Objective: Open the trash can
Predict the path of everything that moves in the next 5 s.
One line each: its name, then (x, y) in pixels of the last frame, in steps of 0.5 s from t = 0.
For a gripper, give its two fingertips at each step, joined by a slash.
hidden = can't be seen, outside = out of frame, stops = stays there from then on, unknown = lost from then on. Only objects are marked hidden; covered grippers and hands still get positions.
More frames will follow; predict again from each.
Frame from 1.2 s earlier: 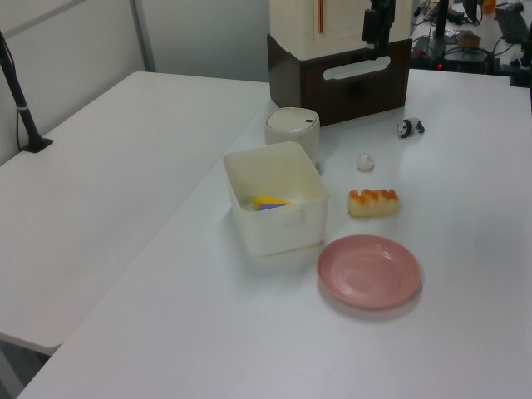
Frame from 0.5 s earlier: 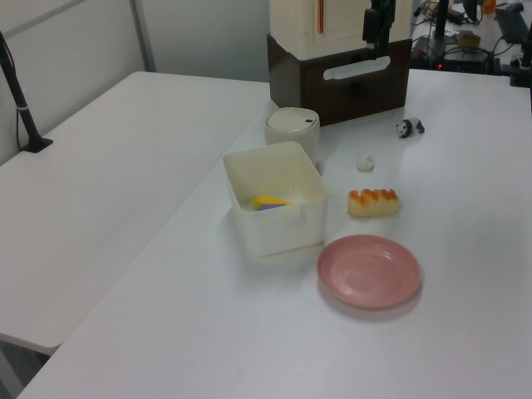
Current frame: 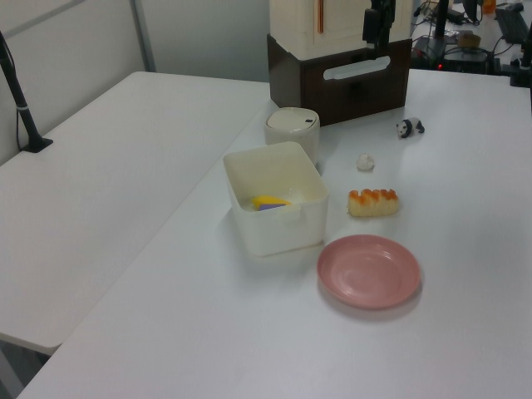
gripper: (383, 47)/(371, 59) (383, 47)/(371, 59) (383, 48)/(371, 60) (382, 48)/(371, 60) (382, 49)/(371, 61) (379, 53)/(371, 64) (358, 75)/(358, 75) (322, 91)/(322, 92) (308, 103)/(308, 103) (310, 108)/(309, 108) (308, 121)/(308, 121)

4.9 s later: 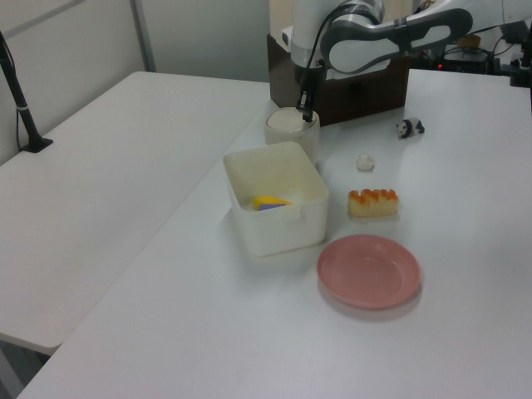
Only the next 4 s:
white trash can lid: (292, 119) (292, 119) (292, 120) (288, 115) (277, 103) (274, 99) stops
gripper: (308, 118)/(308, 119) (310, 119)/(309, 120) (311, 119)/(311, 119) (310, 114)/(310, 115) (336, 66)/(336, 66) (354, 64)/(354, 64) (374, 43)/(368, 48) (384, 32)/(375, 43) (388, 32)/(377, 42)

